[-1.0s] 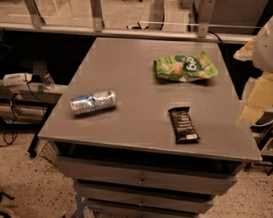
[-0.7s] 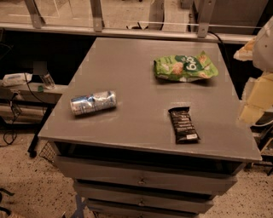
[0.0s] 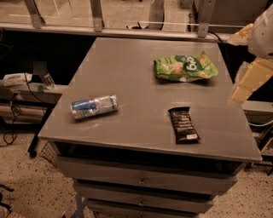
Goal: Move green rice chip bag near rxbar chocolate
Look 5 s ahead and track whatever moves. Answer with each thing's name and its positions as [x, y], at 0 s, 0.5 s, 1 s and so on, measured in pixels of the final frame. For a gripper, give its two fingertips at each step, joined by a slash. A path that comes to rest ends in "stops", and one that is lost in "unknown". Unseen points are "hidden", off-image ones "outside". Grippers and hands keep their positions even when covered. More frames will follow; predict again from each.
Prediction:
green rice chip bag: [185, 68] [185, 68] [185, 68] [185, 68] [185, 67] [185, 65] [184, 63] [192, 61] [205, 63] [207, 79] [206, 88]
robot gripper with yellow fingers: [232, 103]/[228, 41] [209, 86]/[211, 31] [188, 80]/[196, 30] [182, 82]/[191, 37] [179, 79]/[186, 45] [177, 74]/[182, 52] [176, 69]/[178, 60] [185, 64]/[187, 56] [198, 66]/[199, 57] [200, 81]/[200, 71] [199, 89]/[200, 79]

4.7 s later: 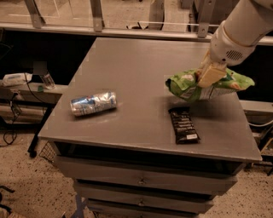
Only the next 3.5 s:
green rice chip bag: [207, 85] [206, 90] [205, 94] [204, 98] [206, 100] [208, 103] stops
robot gripper with yellow fingers: [200, 86]/[200, 76] [199, 91]/[199, 81] [197, 96]/[198, 85] [196, 100]/[196, 86] [195, 102]/[196, 79] [199, 114]/[198, 64] [212, 114]/[211, 61] [223, 113]/[223, 58]

